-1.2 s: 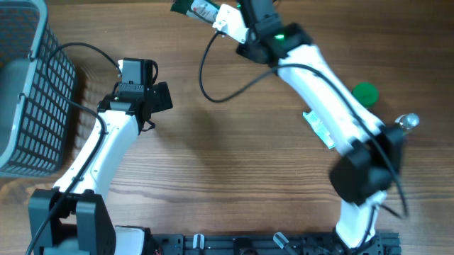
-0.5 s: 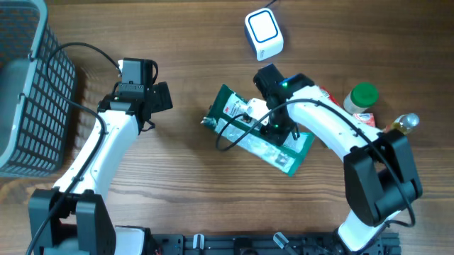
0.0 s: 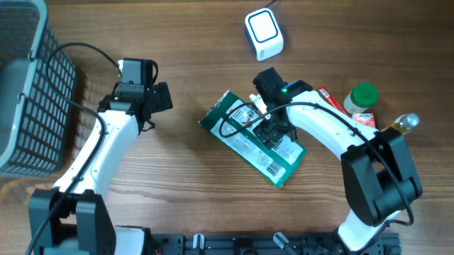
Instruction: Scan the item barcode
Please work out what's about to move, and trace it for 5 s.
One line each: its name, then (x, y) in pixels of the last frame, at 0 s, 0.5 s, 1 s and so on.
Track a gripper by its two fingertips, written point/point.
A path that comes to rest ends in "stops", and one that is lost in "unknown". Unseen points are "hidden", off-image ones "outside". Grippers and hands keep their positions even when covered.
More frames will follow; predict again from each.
robot's right gripper: (267, 140)/(291, 119) (245, 103)/(271, 84) (243, 100)/(269, 81) (243, 100)/(269, 81) (243, 100)/(269, 81) (248, 68)/(284, 45) (358, 122)/(426, 97) (356, 142)/(417, 130) (320, 132)/(357, 127) (325, 130)/(367, 123) (319, 135)/(359, 126)

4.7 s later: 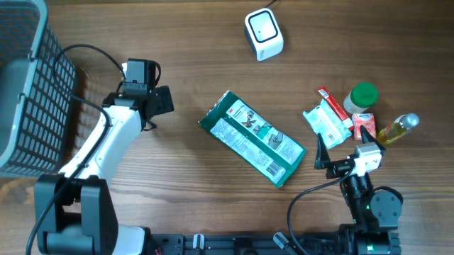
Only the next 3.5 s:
robot's left gripper: (129, 105)/(163, 99) (129, 105)/(163, 99) (115, 86)/(154, 78) (64, 110)/(113, 98) (84, 158)/(123, 142) (69, 132)/(111, 125) (106, 140)/(141, 131) (117, 136)/(153, 133)

